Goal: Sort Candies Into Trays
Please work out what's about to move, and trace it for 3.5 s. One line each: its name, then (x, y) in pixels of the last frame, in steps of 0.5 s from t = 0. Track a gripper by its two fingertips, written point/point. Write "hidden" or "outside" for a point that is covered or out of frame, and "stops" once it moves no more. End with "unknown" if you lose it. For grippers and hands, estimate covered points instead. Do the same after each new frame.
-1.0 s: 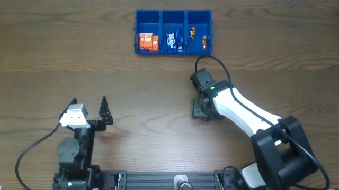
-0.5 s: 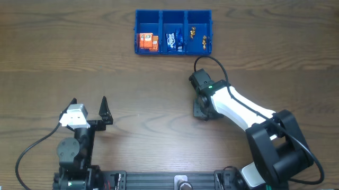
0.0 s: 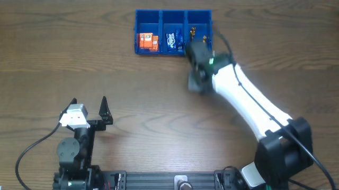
gold wrapped candy: hidden (193, 34) (194, 40) (196, 49) stops
robot's right gripper: (198, 81)/(202, 81) (200, 20)/(204, 20) (193, 17)/(205, 18) (221, 8)/(245, 9) (260, 77)/(294, 85) (241, 94)/(271, 96) (235, 95)/(264, 96) (235, 95)/(264, 95)

